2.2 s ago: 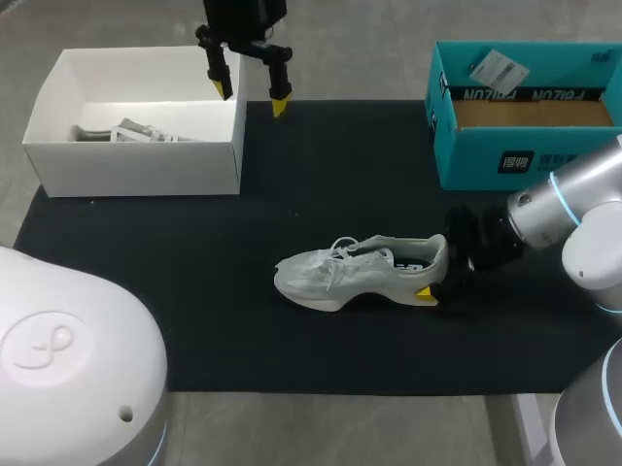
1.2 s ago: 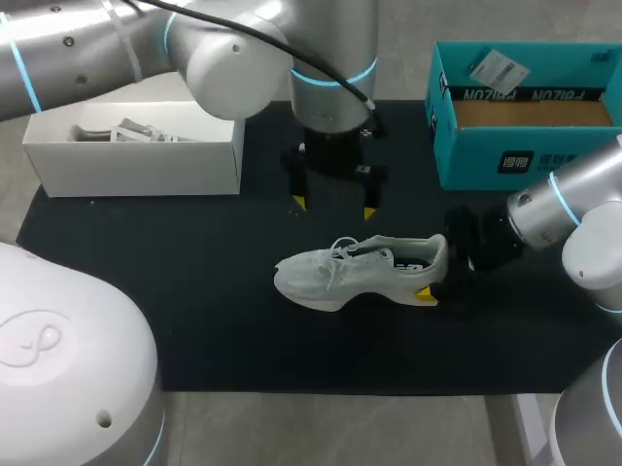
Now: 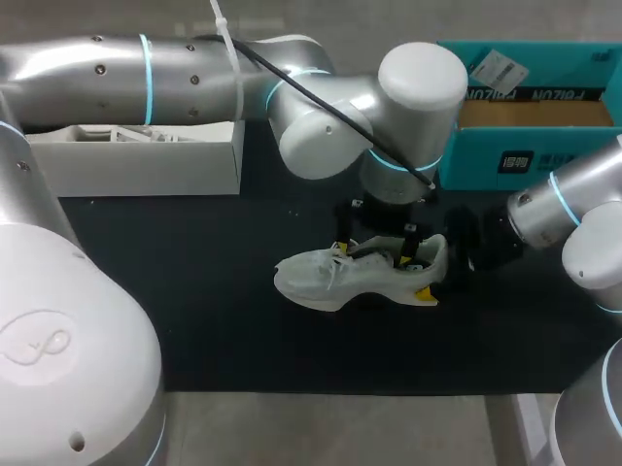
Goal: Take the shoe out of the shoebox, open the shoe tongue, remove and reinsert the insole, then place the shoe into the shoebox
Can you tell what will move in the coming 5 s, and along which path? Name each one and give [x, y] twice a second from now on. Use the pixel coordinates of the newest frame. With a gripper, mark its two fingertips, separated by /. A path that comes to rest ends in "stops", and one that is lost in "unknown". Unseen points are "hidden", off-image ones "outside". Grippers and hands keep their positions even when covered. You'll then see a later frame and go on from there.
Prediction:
left gripper: [346, 255]/[399, 267] [336, 251]/[391, 263] [328, 246]/[380, 255] [347, 247]/[365, 248] [342, 236]/[346, 236] [307, 244]/[311, 243] [279, 258]/[292, 254] [265, 262]/[308, 252] [268, 239]/[319, 237] [288, 207]/[328, 220] [323, 178]/[344, 204]

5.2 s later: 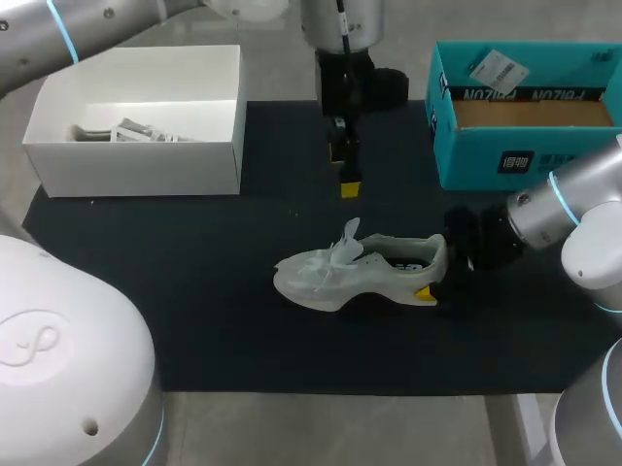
left gripper: [337, 166]/[350, 197] [343, 176]/[354, 206] [353, 183]/[363, 212] [368, 192]/[376, 217] [381, 209]/[388, 232] [390, 226]/[396, 247] [394, 244]/[399, 264] [396, 260]/[399, 280] [393, 263]/[396, 286] [392, 265]/[393, 289] [391, 267]/[393, 290]

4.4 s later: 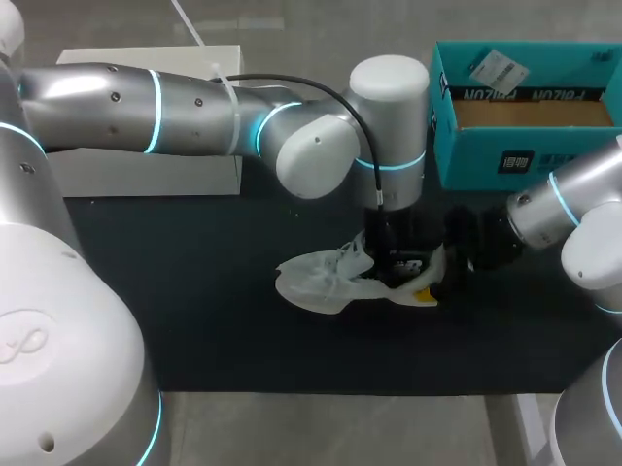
blue and black insole: [364, 275] [364, 275] [364, 275] [364, 275] [364, 274] [364, 272] [365, 266] [371, 256] [376, 247] [394, 224] [416, 188]
left gripper: [392, 265]/[394, 289] [391, 267]/[393, 290] [391, 267]/[393, 286] [387, 272]/[389, 288] [385, 275]/[387, 285] [384, 276]/[385, 281] [382, 267]/[384, 271] [384, 250]/[387, 254] [386, 233]/[389, 236] [403, 201]/[406, 206] [416, 166]/[416, 171]

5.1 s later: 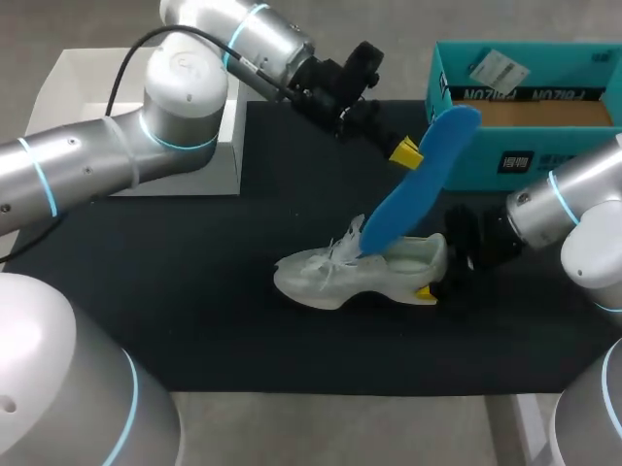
blue and black insole: [420, 181] [414, 177] [414, 177] [416, 156] [414, 138] [407, 149] [396, 154] [382, 167] [373, 192] [375, 201] [374, 202]
left gripper: [418, 159]/[418, 164] [414, 157]/[414, 162] [414, 157]/[414, 162] [414, 134]/[414, 138] [409, 114]/[409, 116] [394, 122]/[395, 122] [373, 130]/[375, 128] [362, 140]/[363, 138] [350, 163]/[352, 161] [348, 170]/[350, 168] [348, 172]/[350, 170]

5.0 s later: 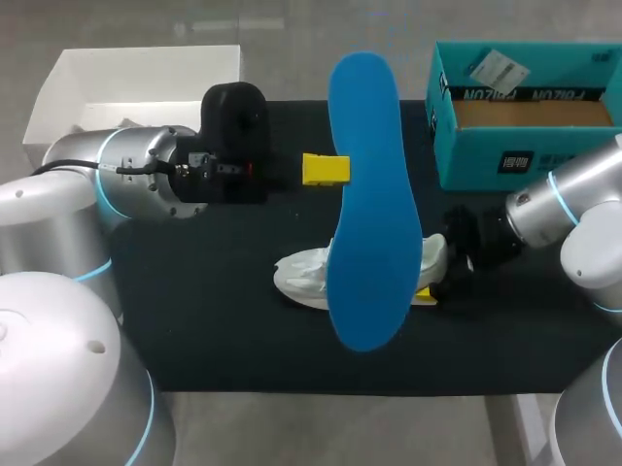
right gripper: [415, 295]/[417, 261] [412, 294]/[412, 254] [411, 291]/[408, 249] [408, 285]/[405, 243] [407, 280]/[404, 238] [413, 282]/[410, 240] [418, 283]/[415, 242] [437, 271]/[431, 232] [440, 267]/[434, 228] [440, 266]/[434, 227] [425, 260]/[420, 222]

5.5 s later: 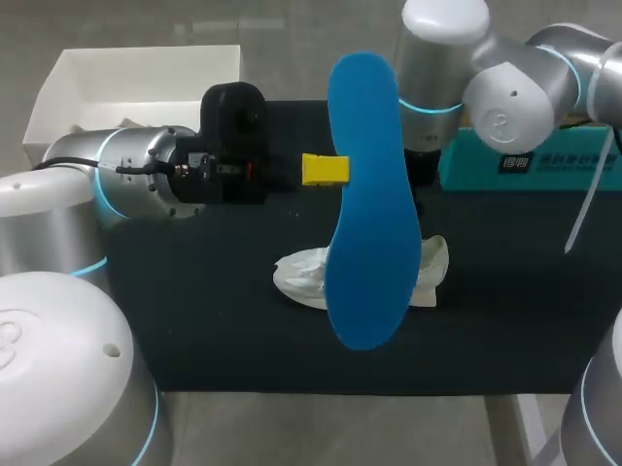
white sneaker: [361, 271] [361, 271] [361, 271] [362, 267] [357, 266] [346, 240] [344, 216] [352, 201] [360, 192] [365, 192] [369, 191]
right gripper: [405, 252]/[401, 216] [392, 249]/[390, 217] [391, 261]/[389, 233] [391, 251]/[390, 245] [388, 249]/[387, 243] [378, 227]/[379, 222] [370, 208]/[372, 203] [370, 201]/[373, 197] [372, 198]/[375, 194] stops

